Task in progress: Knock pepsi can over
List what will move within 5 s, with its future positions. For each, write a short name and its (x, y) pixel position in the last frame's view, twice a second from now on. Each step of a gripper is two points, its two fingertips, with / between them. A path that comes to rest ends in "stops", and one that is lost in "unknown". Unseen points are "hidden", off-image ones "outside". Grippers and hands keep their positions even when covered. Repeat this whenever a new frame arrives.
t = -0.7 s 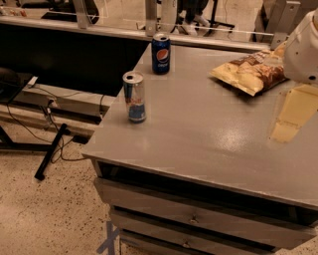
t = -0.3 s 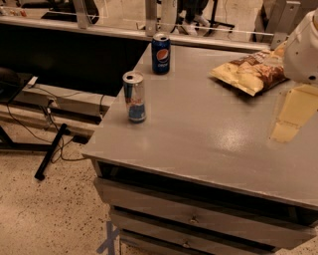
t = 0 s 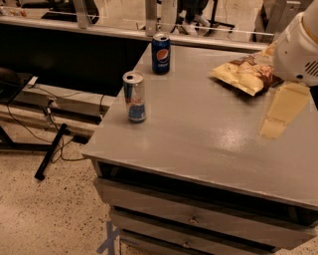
blue Pepsi can: (161, 54) (161, 54) (161, 54) (161, 54) (161, 54) (161, 54) (161, 54) (160, 54) (159, 52) (165, 50) (186, 55)
robot gripper with yellow fingers: (265, 141)/(256, 60) (222, 116)/(227, 49) (199, 98)/(209, 42) (186, 83)/(197, 37) (173, 69)/(184, 31) (161, 66)/(173, 34) (149, 63)/(161, 37) (145, 59)/(155, 41) (146, 53)/(153, 43) (155, 50)/(160, 42) (176, 54)/(179, 45)

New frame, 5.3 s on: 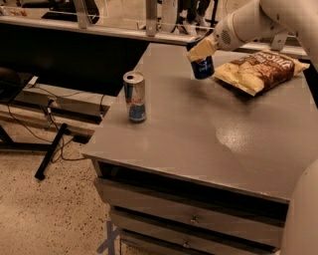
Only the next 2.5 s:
blue Pepsi can: (200, 58) (211, 66) (211, 75) (205, 83) (198, 84) (192, 86)
robot gripper with yellow fingers: (189, 57)/(192, 48) (198, 66)/(201, 56) (198, 78)/(200, 67) (192, 88)/(196, 75) (187, 91)/(192, 74) (181, 95)/(188, 73)

